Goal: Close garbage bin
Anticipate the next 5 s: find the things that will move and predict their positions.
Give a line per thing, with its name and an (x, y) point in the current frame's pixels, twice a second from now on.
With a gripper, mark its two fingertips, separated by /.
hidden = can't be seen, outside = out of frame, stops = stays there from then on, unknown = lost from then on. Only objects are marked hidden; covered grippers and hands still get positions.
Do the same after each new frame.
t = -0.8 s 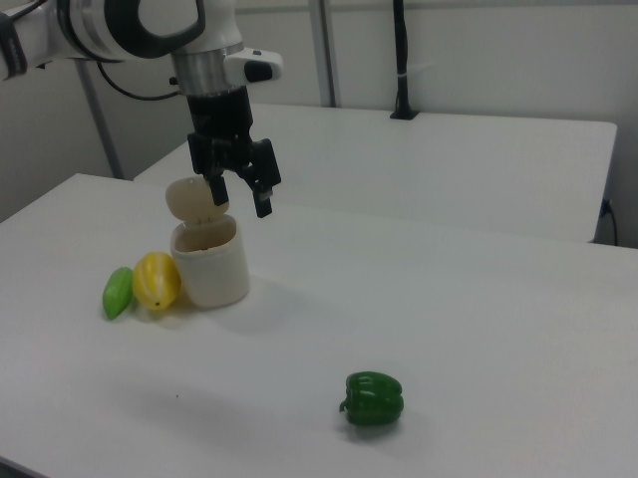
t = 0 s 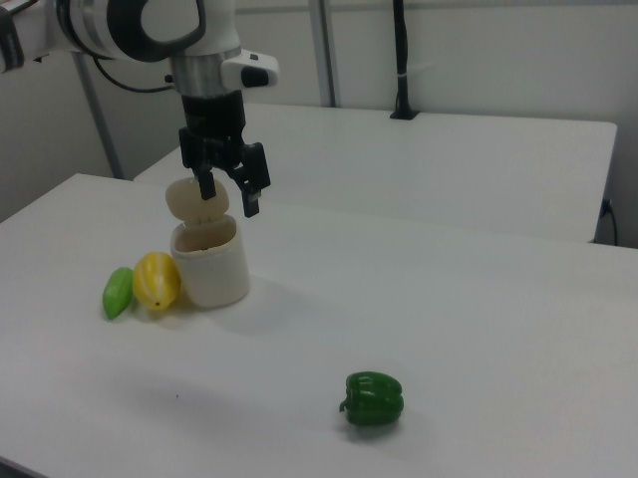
cream garbage bin lid: (197, 200) (197, 200) (197, 200) (197, 200) (197, 200) (197, 200) (197, 200) (197, 200) (198, 205) (200, 214) (202, 223)
gripper: (250, 213)/(211, 198) (253, 217)/(213, 202) (235, 206)/(194, 197) (200, 193)/(196, 192) (195, 166)/(193, 166) (186, 157)/(185, 157) (185, 159)/(185, 159) (196, 163)/(195, 163) (202, 182)/(201, 182) (202, 202)/(202, 202) (207, 223)/(206, 223)

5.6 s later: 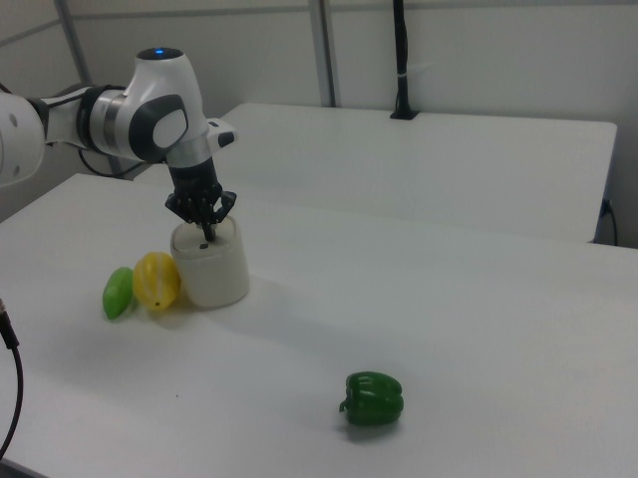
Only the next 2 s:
gripper: (211, 237)/(211, 237) (212, 236)/(211, 236) (225, 224)/(207, 221) (232, 217)/(197, 210) (234, 223)/(194, 209)

